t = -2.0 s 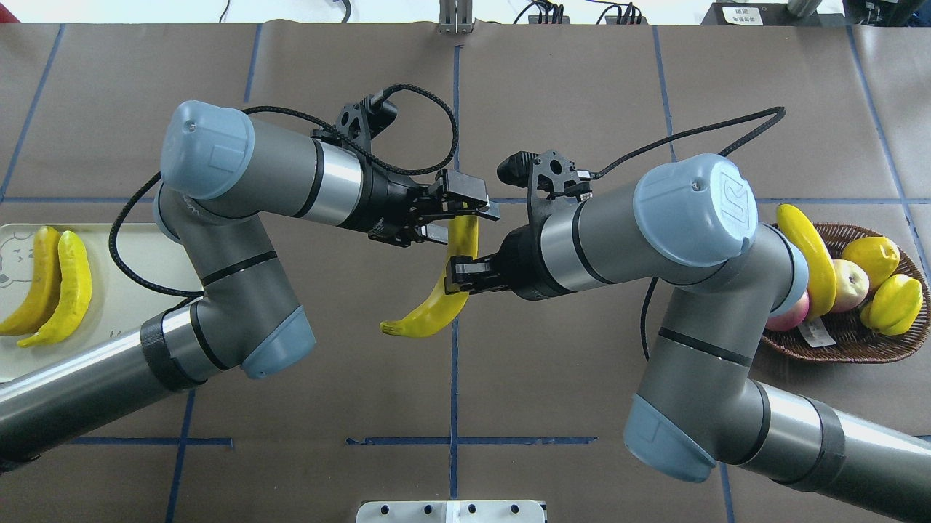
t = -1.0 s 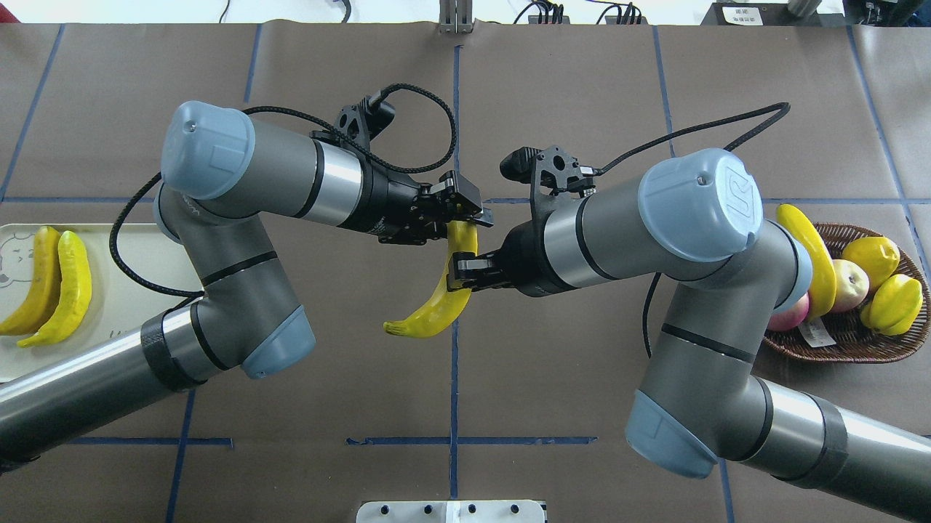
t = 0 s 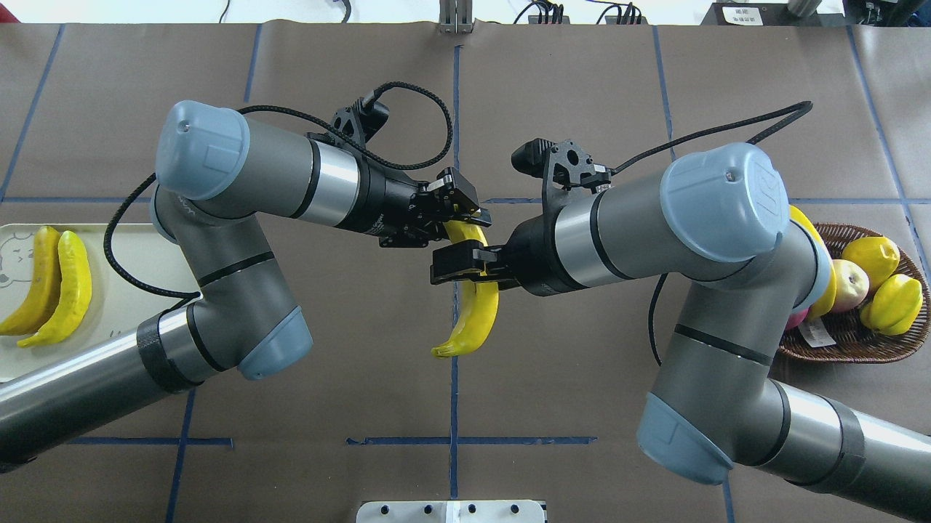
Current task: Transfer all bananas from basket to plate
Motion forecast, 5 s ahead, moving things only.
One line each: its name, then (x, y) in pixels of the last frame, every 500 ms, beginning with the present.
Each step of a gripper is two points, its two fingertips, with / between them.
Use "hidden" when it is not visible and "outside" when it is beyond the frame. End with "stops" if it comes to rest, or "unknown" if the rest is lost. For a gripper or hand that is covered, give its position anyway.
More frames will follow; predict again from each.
yellow banana: (474, 291) (462, 270) (415, 240) (254, 235) (136, 277) stops
robot's left gripper: (467, 234)/(488, 221) (458, 220)/(478, 206) (410, 191)/(429, 176) (252, 189)/(269, 174) (131, 238)/(148, 228) (99, 245)/(117, 238) (72, 241)/(107, 231) (48, 215)/(86, 200) (49, 194)/(86, 180) (56, 184)/(93, 170) (60, 180)/(97, 167)
robot's right gripper: (434, 276)/(495, 281) (446, 267)/(507, 274) (508, 239)/(568, 252) (604, 178)/(659, 198) (657, 174)/(712, 187) (668, 176)/(722, 189) (674, 173)/(727, 185) (725, 191)/(778, 195) (781, 216)/(835, 216) (793, 248)/(849, 244) (784, 264)/(839, 258)

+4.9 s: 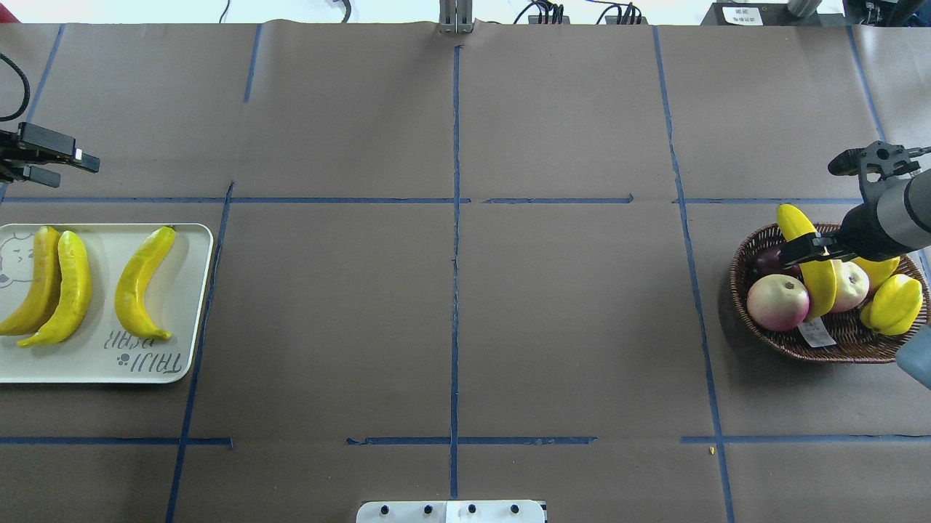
yellow banana: (809, 259) (808, 259) (806, 251) (800, 224) (704, 206) (596, 196) (531, 230) (501, 249) (499, 255) (499, 257) (492, 243)
pink apple: (778, 302) (778, 302) (774, 300) (760, 291) (770, 303) (783, 317) hidden hidden hidden hidden hidden
robot's left gripper: (59, 181)/(96, 168) (63, 178)/(100, 165) (64, 178)/(101, 165) (93, 168)/(131, 154) (183, 173)/(223, 154) (263, 175)/(300, 146) (371, 200)/(408, 157) (442, 220)/(482, 175) (472, 241)/(513, 197) (497, 240)/(529, 206) (500, 218)/(516, 201)
robot's right gripper: (783, 262)/(838, 256) (788, 268)/(841, 261) (802, 265)/(826, 261) (802, 233)/(824, 231) (718, 180)/(739, 183) (585, 201)/(606, 206) (518, 240)/(538, 245) (495, 260)/(515, 264) (492, 263)/(512, 267) (492, 263)/(512, 267) (486, 258)/(524, 266)

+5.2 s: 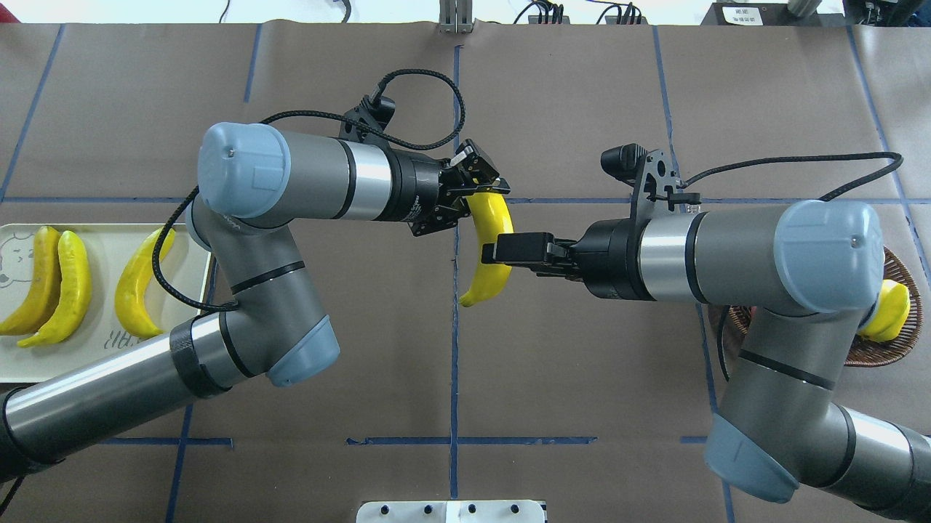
yellow banana: (489, 237) (379, 213) (245, 252) (112, 291) (87, 304) (83, 311) stops
robot's left gripper: (488, 206)/(504, 189) (376, 181)/(390, 165) (206, 219)/(222, 209) (114, 266)/(133, 259) (81, 279)/(122, 264) (59, 228)/(108, 206) outside/(56, 157) outside outside outside outside
robot's right gripper: (485, 254)/(534, 266) (517, 240)/(566, 254) (595, 205)/(642, 223) (635, 196)/(682, 213) (665, 186)/(713, 202) (738, 178)/(789, 186) (847, 170)/(904, 162) outside outside outside outside

